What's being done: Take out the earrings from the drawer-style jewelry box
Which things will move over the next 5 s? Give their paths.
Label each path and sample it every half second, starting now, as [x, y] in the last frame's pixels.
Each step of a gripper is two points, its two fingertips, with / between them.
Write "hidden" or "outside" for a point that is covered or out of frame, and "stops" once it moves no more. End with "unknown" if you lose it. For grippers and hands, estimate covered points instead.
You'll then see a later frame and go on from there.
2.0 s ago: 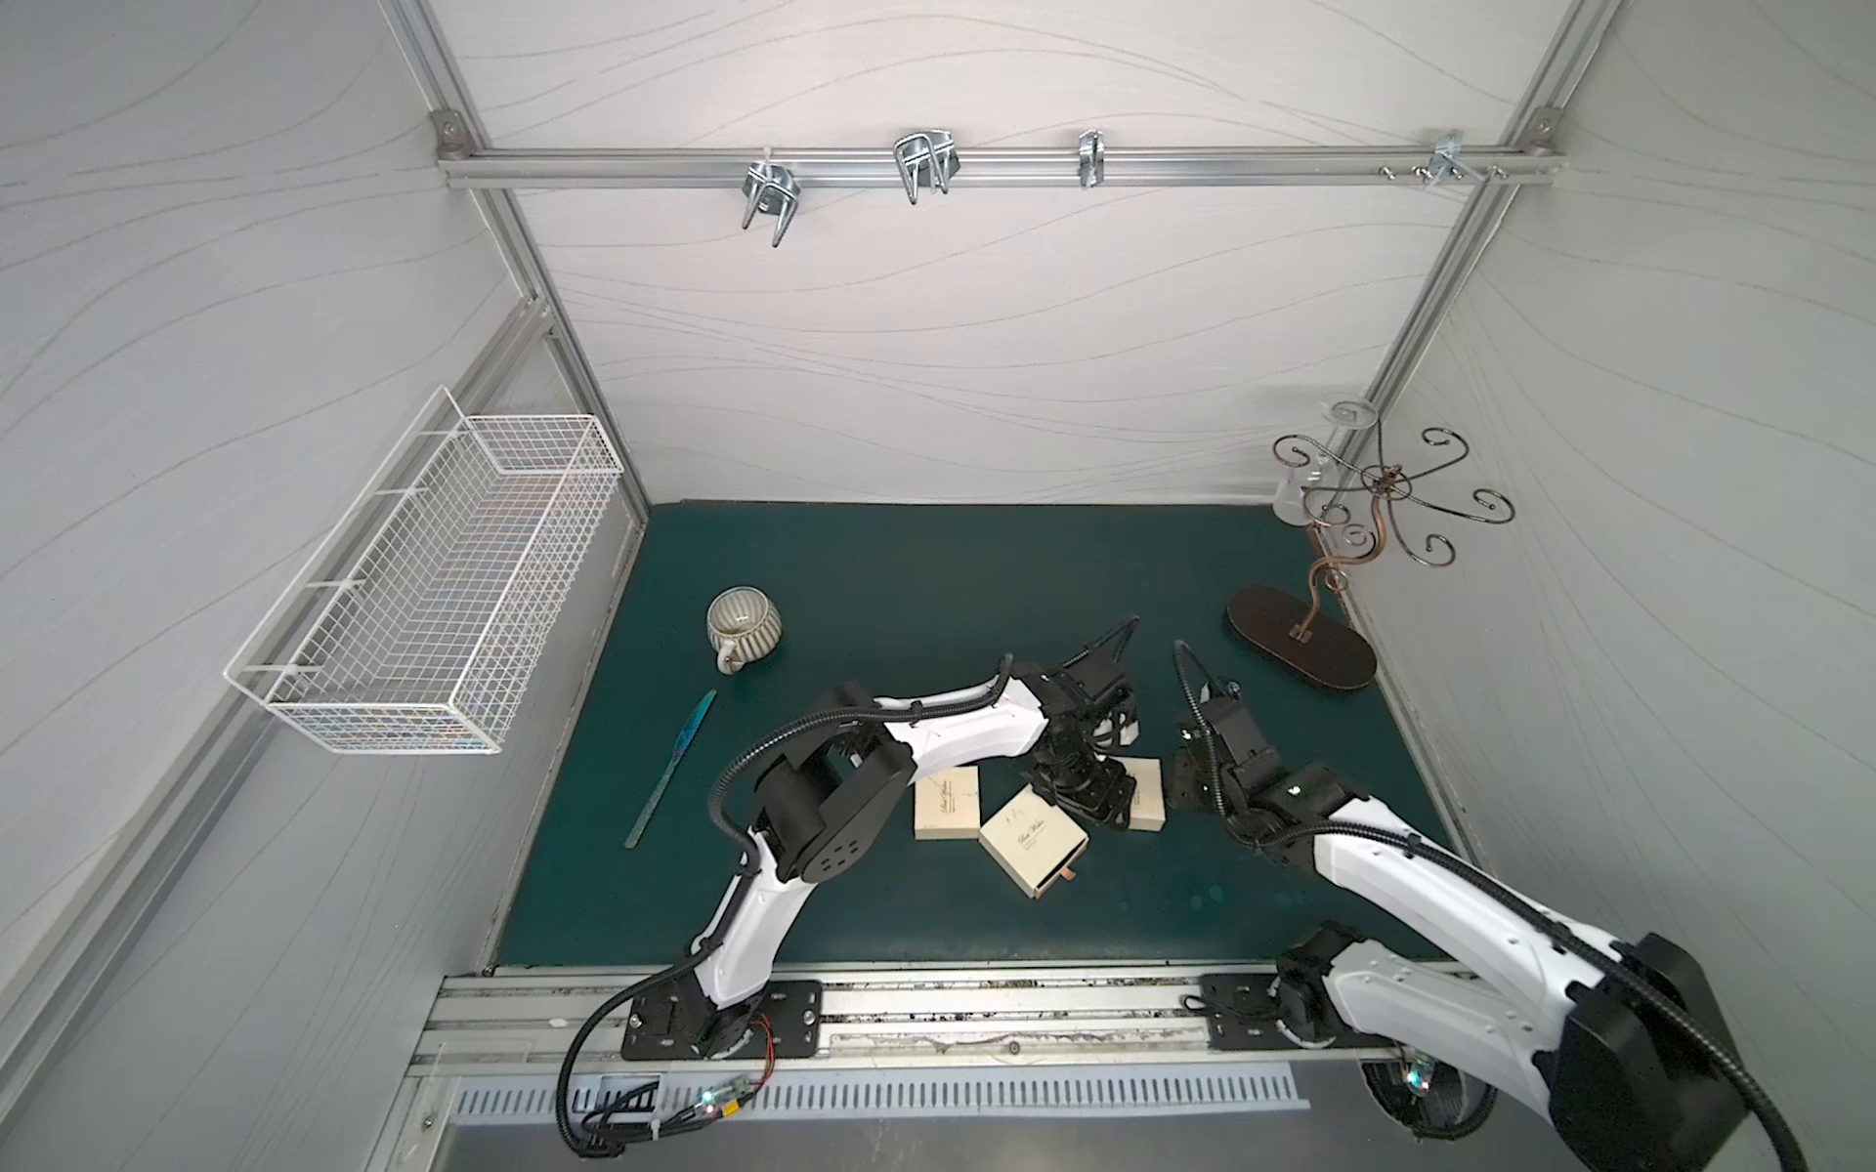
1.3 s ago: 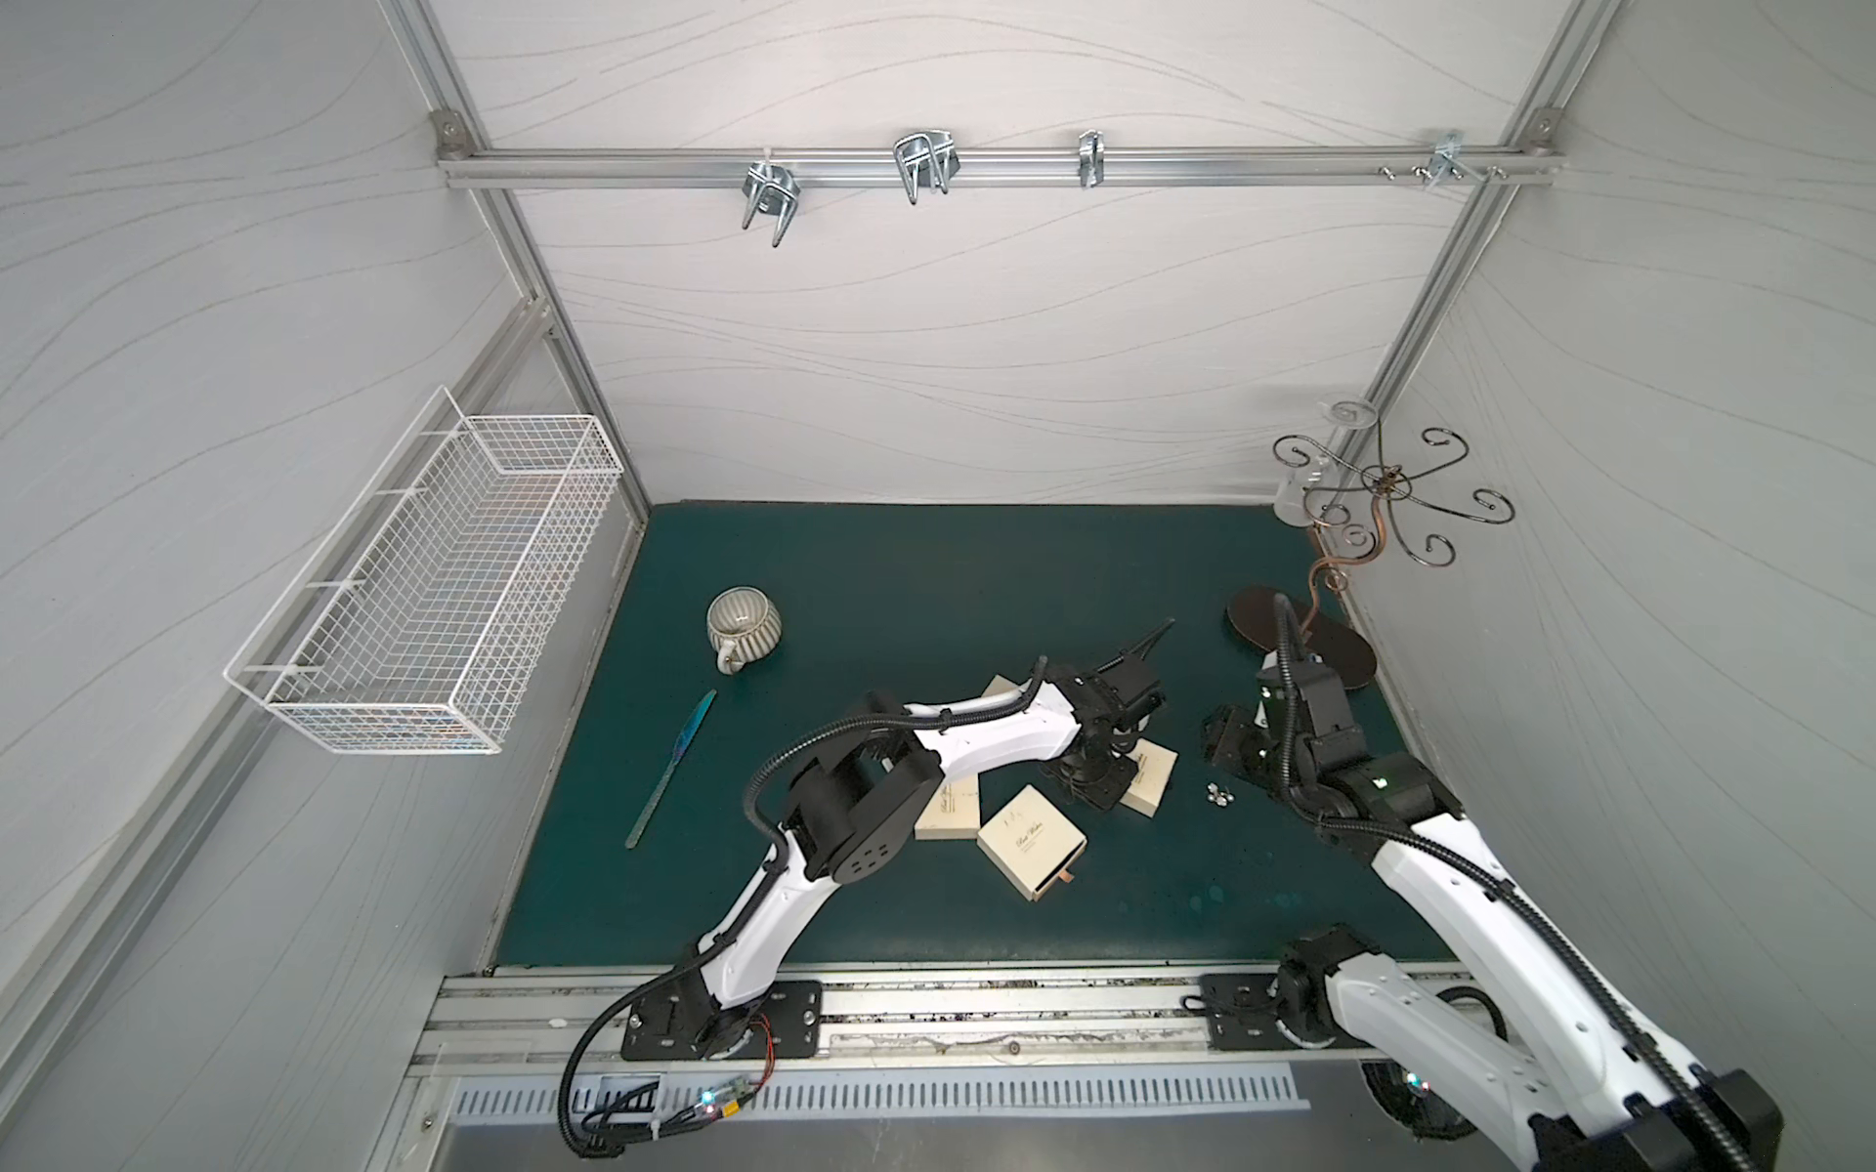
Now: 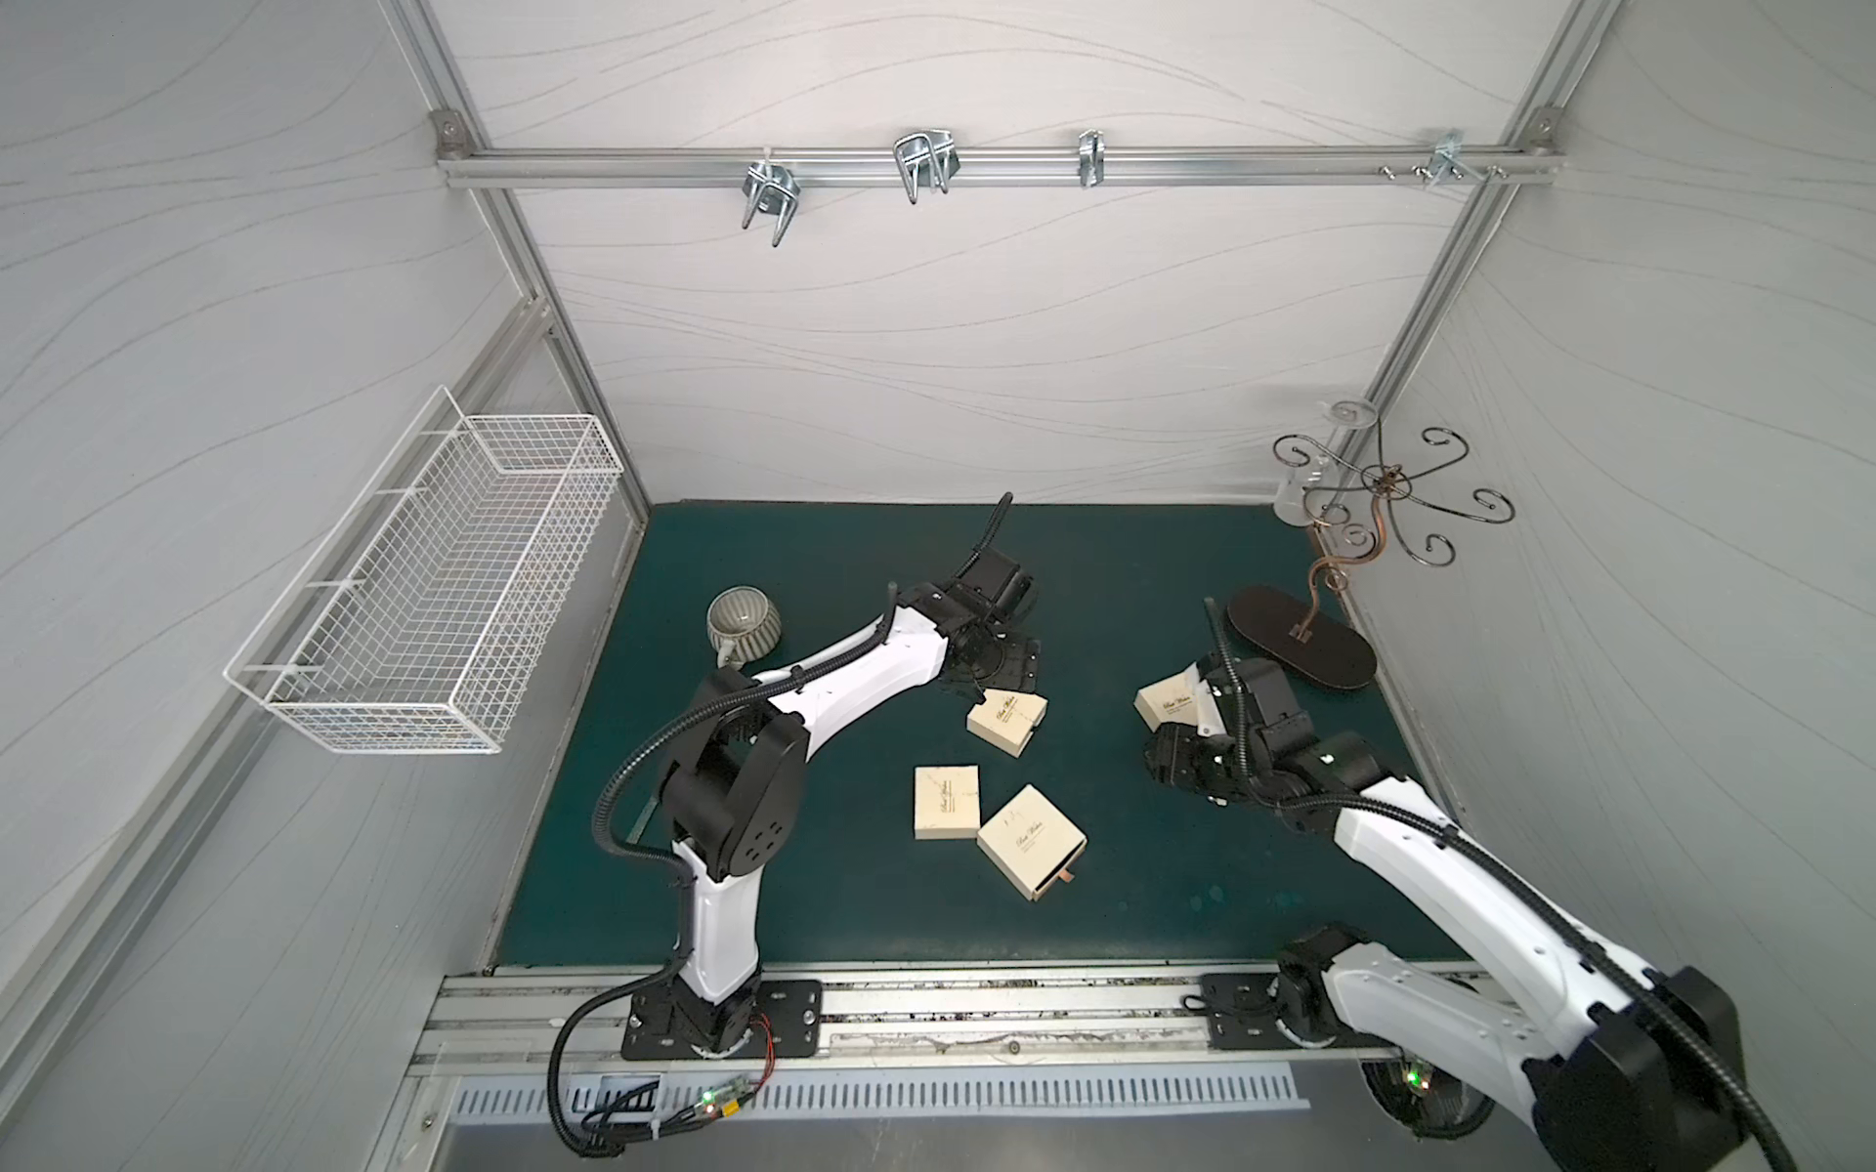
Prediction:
small cream jewelry box: [1005, 718] [1024, 728] [1059, 747] [1071, 744] [1076, 735] [1085, 741] [1104, 766] stops
left gripper: [985, 694]/[1029, 691] [999, 727]/[1038, 716] [1045, 768]/[1071, 745] [1055, 767]/[1084, 747] [1054, 737]/[1087, 725] [1057, 731]/[1088, 721] [1080, 769]/[1107, 753] stops

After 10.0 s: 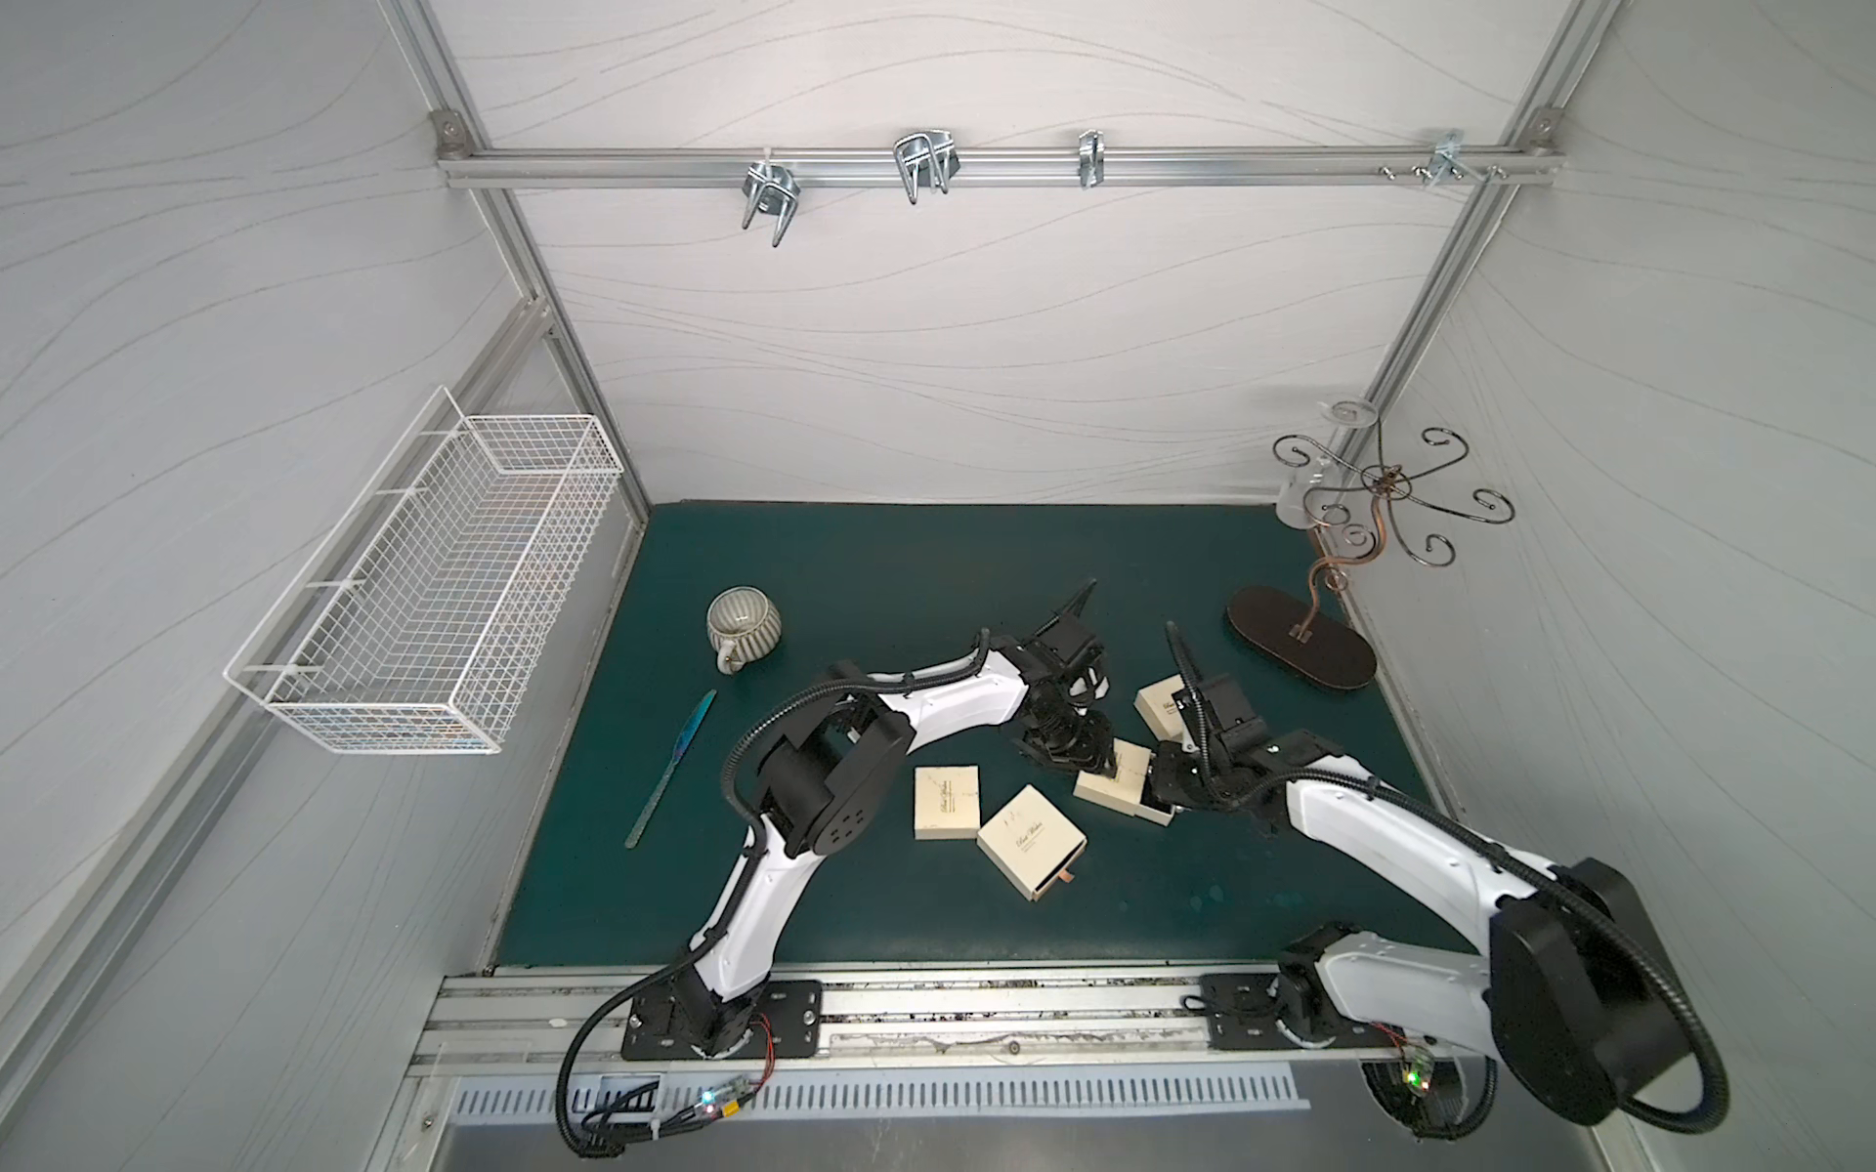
right gripper: [1155, 797]/[1155, 785] [1164, 794]/[1164, 782] [1158, 792]/[1158, 782] [1163, 789]/[1163, 780] [1190, 788]/[1190, 779] [1196, 794]/[1196, 784] [1202, 800]/[1202, 789] [1197, 801]/[1197, 790] [1177, 798]/[1177, 786] [1158, 794]/[1158, 782] [1165, 786]/[1165, 775]

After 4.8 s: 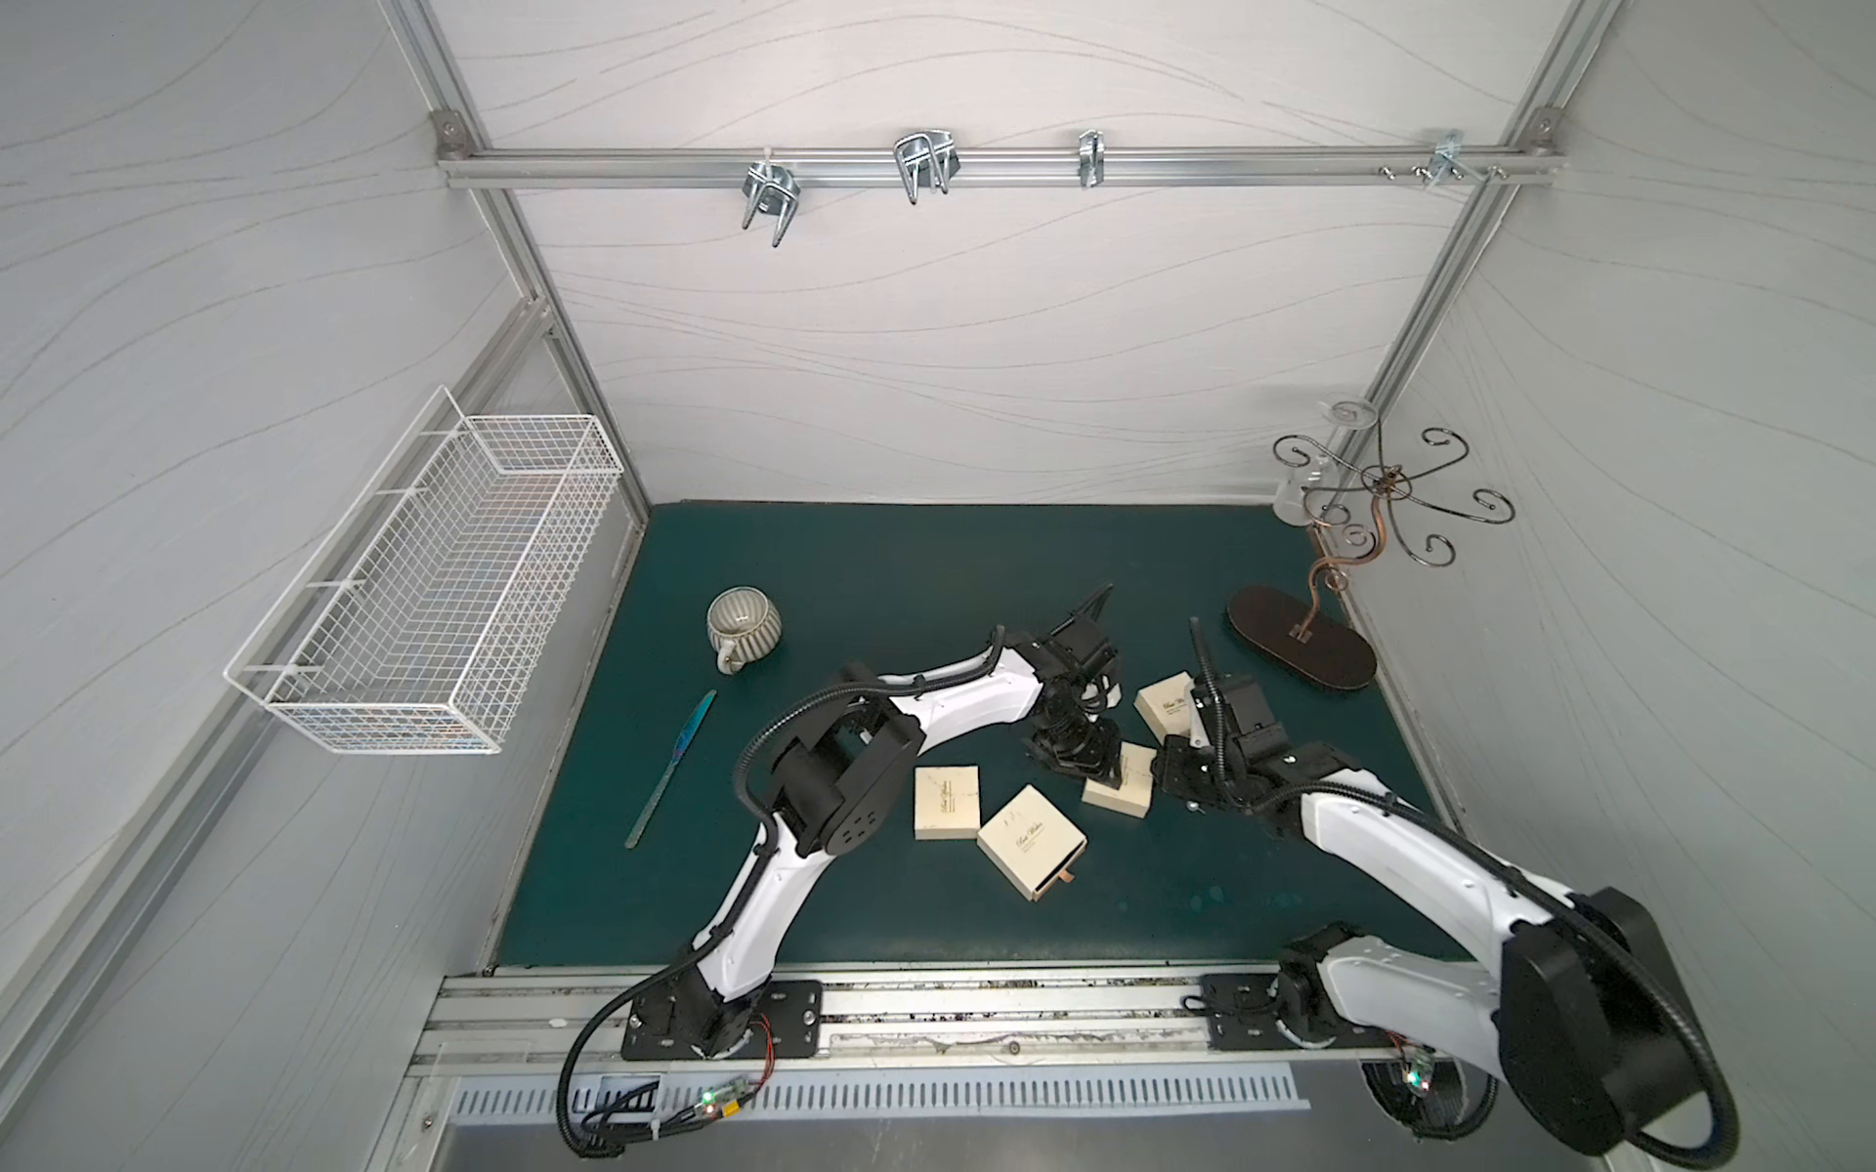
small cream jewelry box: [1120, 776] [1133, 747] [1108, 738] [1093, 732] [1093, 732] [1094, 732] [1096, 727] hidden [1096, 724] stops
small cream jewelry box: [947, 800] [947, 800] [947, 800] [947, 800] [945, 800] [962, 800] [1080, 803] [1099, 821] [1074, 780] [1079, 783] [1089, 787]
left gripper: [1093, 782]/[1120, 774] [1088, 741]/[1121, 739] [1013, 787]/[1056, 790] [946, 816]/[999, 818] [940, 817]/[991, 819] [949, 806]/[994, 811] [1076, 808]/[1110, 806] [1106, 826]/[1136, 818] [1078, 778]/[1112, 782] stops
right gripper: [1158, 785]/[1158, 774] [1175, 788]/[1175, 776] [1160, 788]/[1160, 776] [1150, 788]/[1150, 776] [1143, 785]/[1143, 774] [1152, 786]/[1152, 774] [1193, 791]/[1193, 779] [1199, 791]/[1199, 779] [1176, 791]/[1176, 779] [1146, 786]/[1146, 775] [1136, 785]/[1136, 774]

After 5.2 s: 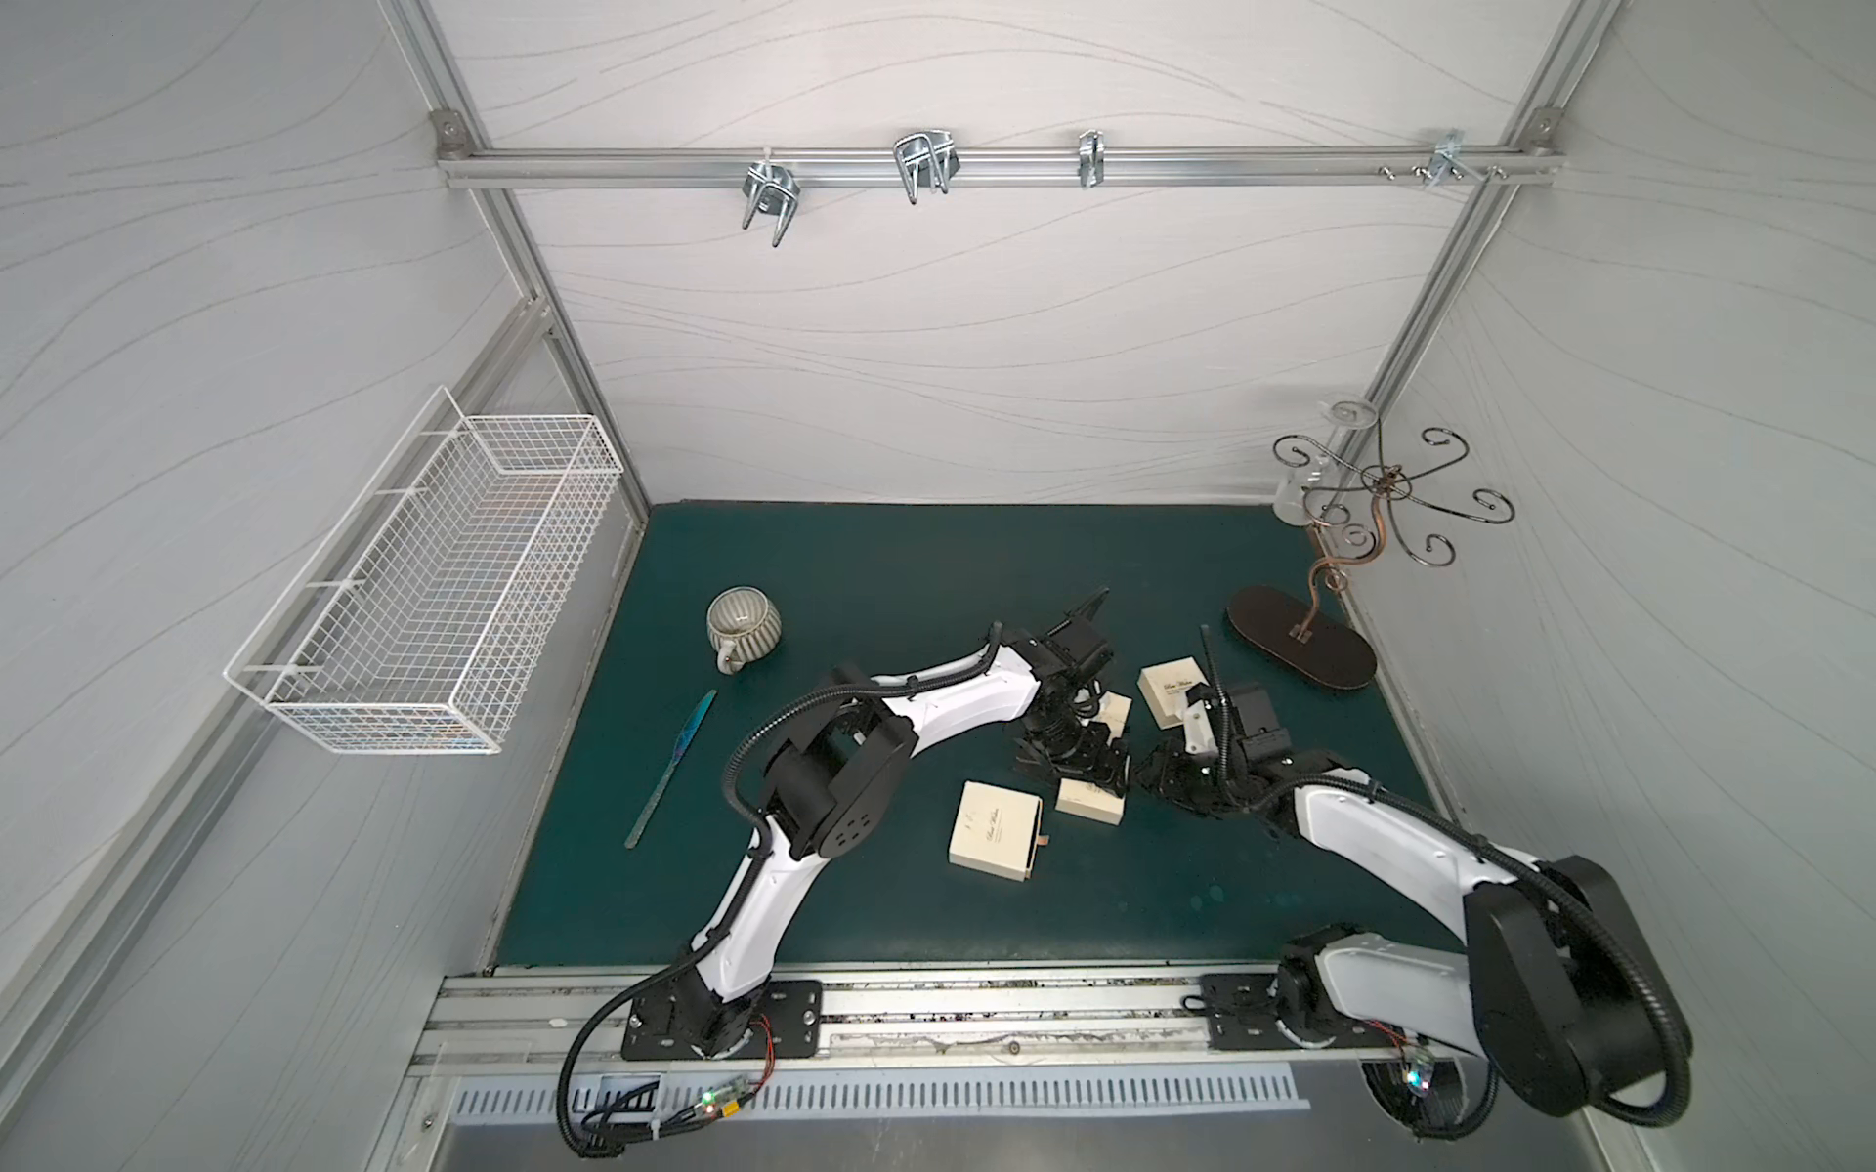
right gripper: [1134, 785]/[1134, 774] [1137, 788]/[1137, 779] [1141, 788]/[1141, 782] [1152, 790]/[1152, 783] [1173, 796]/[1173, 787] [1161, 794]/[1161, 779] [1135, 804]/[1135, 790] stops

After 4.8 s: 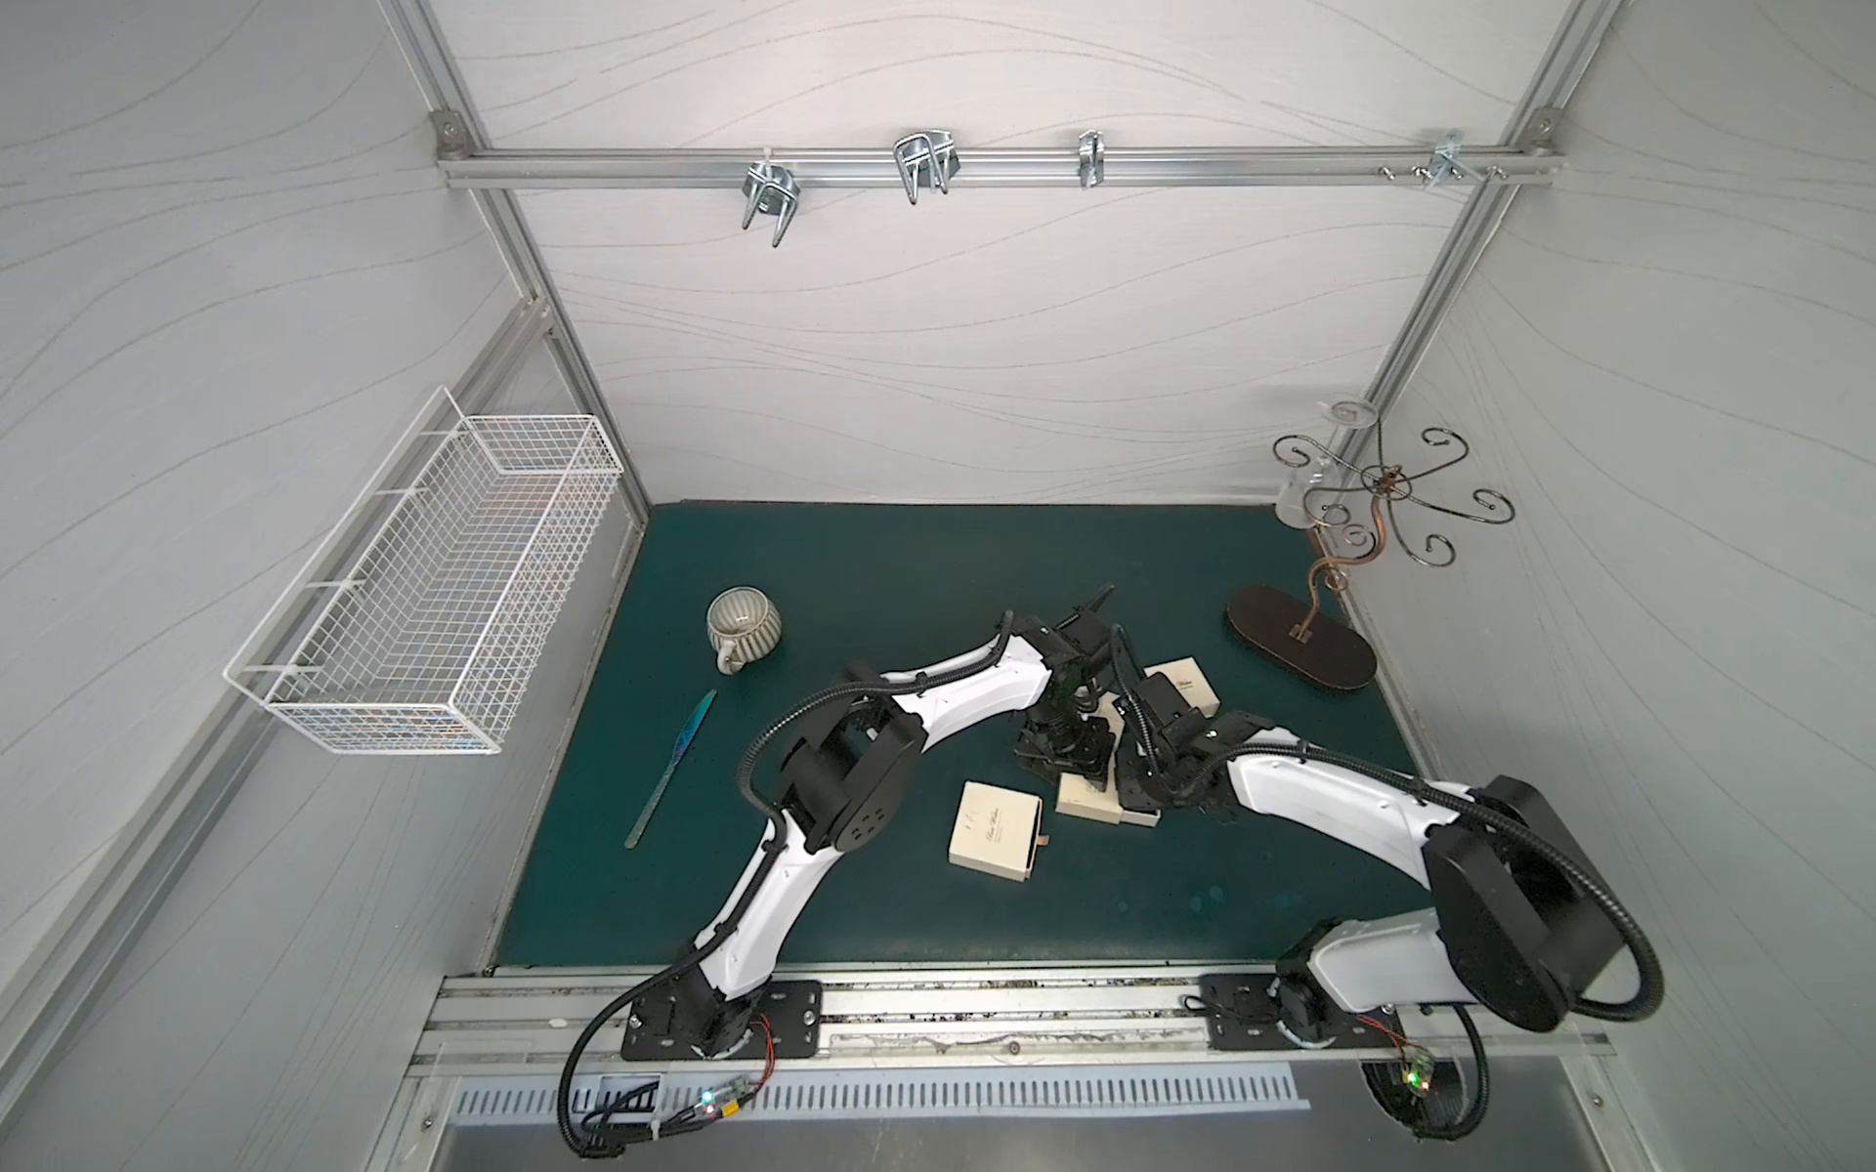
small silver earring: hidden hidden [1131, 779] [1131, 779] [1131, 779] hidden hidden [1196, 812] stops
left gripper: [1079, 782]/[1108, 776] [1079, 782]/[1108, 776] [1079, 782]/[1108, 776] [1079, 782]/[1108, 776] [1079, 782]/[1108, 776] [1079, 782]/[1108, 776] [1079, 782]/[1108, 776] [1079, 782]/[1108, 776] [1079, 782]/[1108, 776] [1070, 782]/[1100, 776] [1039, 781]/[1071, 774]
right gripper: [1129, 803]/[1129, 794] [1131, 803]/[1131, 794] [1167, 806]/[1167, 797] [1175, 808]/[1175, 797] [1151, 799]/[1151, 787] [1134, 790]/[1134, 780] [1135, 788]/[1135, 779] [1162, 796]/[1162, 785] [1171, 800]/[1171, 788] [1157, 798]/[1157, 786] [1142, 789]/[1142, 777]

